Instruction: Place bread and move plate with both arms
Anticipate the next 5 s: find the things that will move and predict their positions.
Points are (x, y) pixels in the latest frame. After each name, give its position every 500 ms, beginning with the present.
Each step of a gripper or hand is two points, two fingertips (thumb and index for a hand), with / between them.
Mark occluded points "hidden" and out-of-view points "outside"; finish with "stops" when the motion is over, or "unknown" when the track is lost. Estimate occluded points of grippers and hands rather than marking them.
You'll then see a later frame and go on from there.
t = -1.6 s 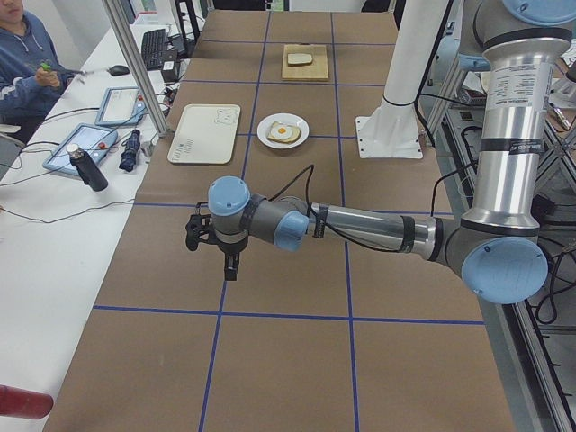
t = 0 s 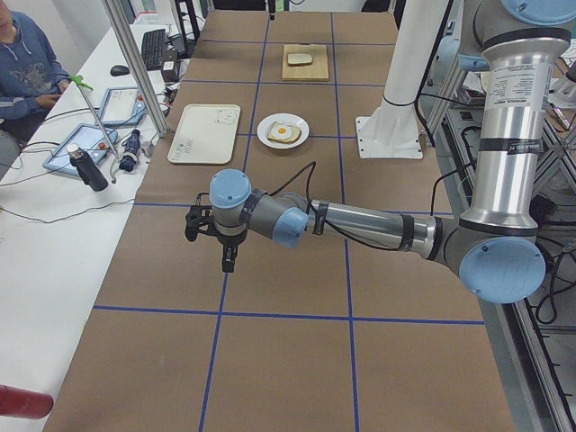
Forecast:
robot's right gripper: (274, 23)/(272, 16) (276, 32)/(273, 25) (280, 46)/(279, 41) (289, 49)/(288, 45) (291, 54)/(291, 50) (293, 56)/(292, 52) stops

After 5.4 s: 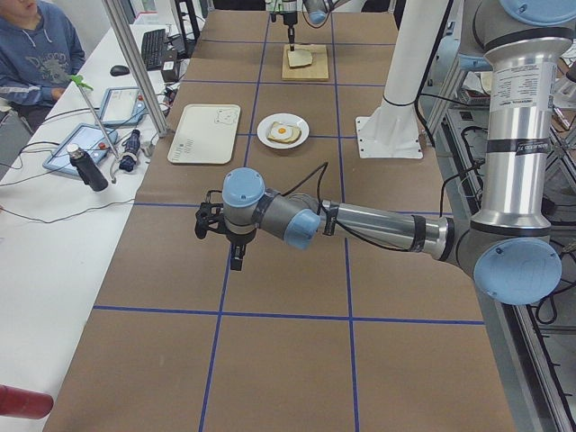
plain bread slice: (300, 58) (291, 65) (283, 71) (283, 86) (285, 103) (287, 121) (287, 127) stops
robot's left gripper: (237, 265)/(241, 236) (236, 264)/(241, 235) (236, 264)/(242, 235) (238, 266)/(243, 237) (242, 267)/(246, 238) (242, 267)/(247, 238) (242, 267)/(247, 238) (242, 267)/(247, 238) (241, 265)/(246, 236) (248, 245)/(253, 216) (253, 200)/(254, 174)
robot's right gripper: (292, 52)/(292, 51) (284, 49)/(284, 49) (273, 58)/(274, 58) (278, 91)/(279, 91) (284, 109)/(284, 109) (285, 114)/(285, 114) (282, 119)/(283, 119) (280, 118)/(280, 118) (276, 117)/(280, 116) (262, 93)/(270, 91) (249, 67)/(254, 62)

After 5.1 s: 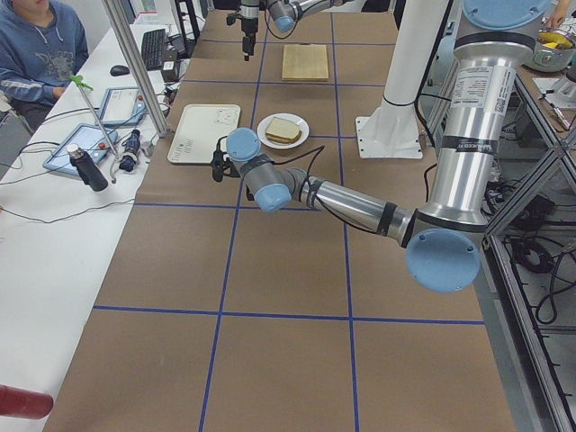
plain bread slice: (283, 129) (283, 129) (283, 129) (283, 129) (283, 129) (283, 129) (283, 129) (283, 129) (280, 124) (277, 117) (263, 111)
white round plate: (283, 131) (283, 131) (283, 131) (283, 131) (283, 131) (283, 131) (283, 131) (283, 131) (280, 127) (277, 121) (264, 113)
toast with fried egg: (284, 133) (284, 133) (284, 133) (284, 133) (284, 133) (284, 133) (284, 133) (284, 133) (281, 129) (278, 123) (264, 117)
robot's left gripper: (254, 194)/(254, 168) (257, 168)/(256, 145) (274, 154)/(268, 132) (286, 151)/(279, 130) (296, 153)/(289, 134) (296, 151)/(291, 138) (295, 150)/(291, 139) (295, 147)/(292, 140) (295, 146)/(293, 142) (294, 141)/(294, 140) (281, 122)/(281, 121)
robot's right gripper: (248, 63)/(252, 58) (249, 45)/(252, 38) (255, 39)/(258, 33) stops

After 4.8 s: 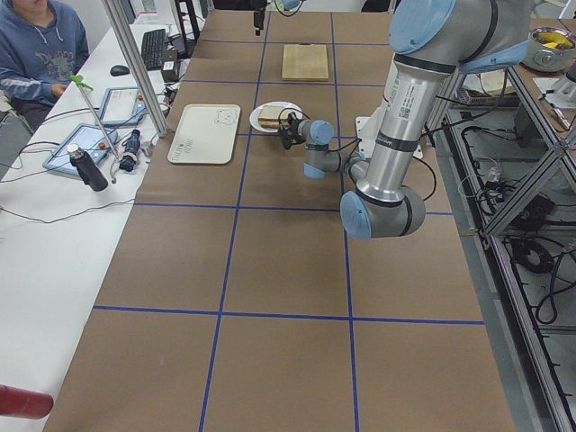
plain bread slice: (275, 113) (246, 106) (220, 115) (198, 125) (193, 131) stops
white round plate: (275, 117) (246, 108) (219, 118) (197, 129) (194, 134) stops
toast with fried egg: (275, 120) (248, 113) (222, 121) (201, 131) (197, 136) stops
human hand (as seen in image) on the left: (66, 85)/(68, 90) (66, 86)/(68, 90) (64, 87)/(65, 92) (63, 89)/(62, 95) (60, 92)/(59, 98) (61, 92)/(59, 98) (59, 90)/(58, 96) (53, 84)/(56, 91) (39, 89)/(46, 96) (30, 99)/(38, 105) (28, 106)/(35, 112)
human hand (as seen in image) on the right: outside outside outside (67, 81)/(69, 85) (62, 83)/(65, 90) (61, 83)/(65, 89) (60, 83)/(64, 89) (60, 82)/(63, 90) (81, 58)/(88, 61) (108, 39)/(118, 37) (130, 35)/(142, 32)
robot's left gripper: (289, 129)/(289, 128) (265, 117)/(264, 116) (237, 123)/(236, 123) (219, 131)/(218, 130) (216, 135)/(215, 134) (222, 137)/(213, 127) (232, 135)/(222, 123) (231, 155)/(223, 137) (217, 198)/(217, 177) (205, 249)/(215, 227) (218, 262)/(230, 239)
robot's right gripper: (259, 37)/(262, 32) (259, 37)/(262, 31) (259, 36)/(262, 31) (259, 36)/(262, 31) (259, 37)/(262, 32) (259, 37)/(262, 32) (259, 37)/(261, 32) (257, 31)/(260, 26) (256, 27)/(259, 22) (255, 22)/(258, 16) (259, 16)/(261, 8)

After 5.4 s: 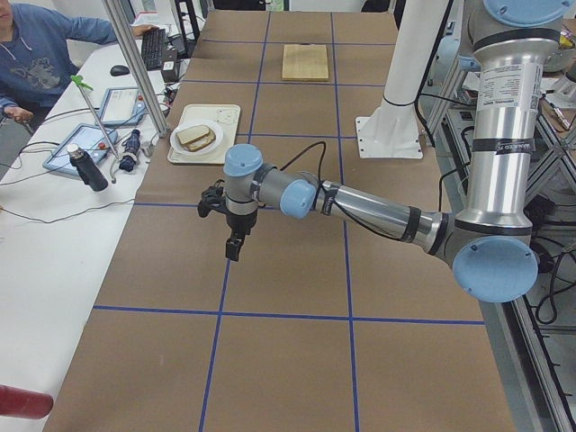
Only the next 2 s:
robot's left gripper: (238, 260)/(249, 236) (259, 260)/(268, 234) (264, 264)/(273, 237) (265, 261)/(274, 234) (272, 266)/(278, 239)
robot's right gripper: (263, 10)/(264, 2) (267, 8)/outside (272, 4)/outside (273, 3)/outside (277, 2)/outside

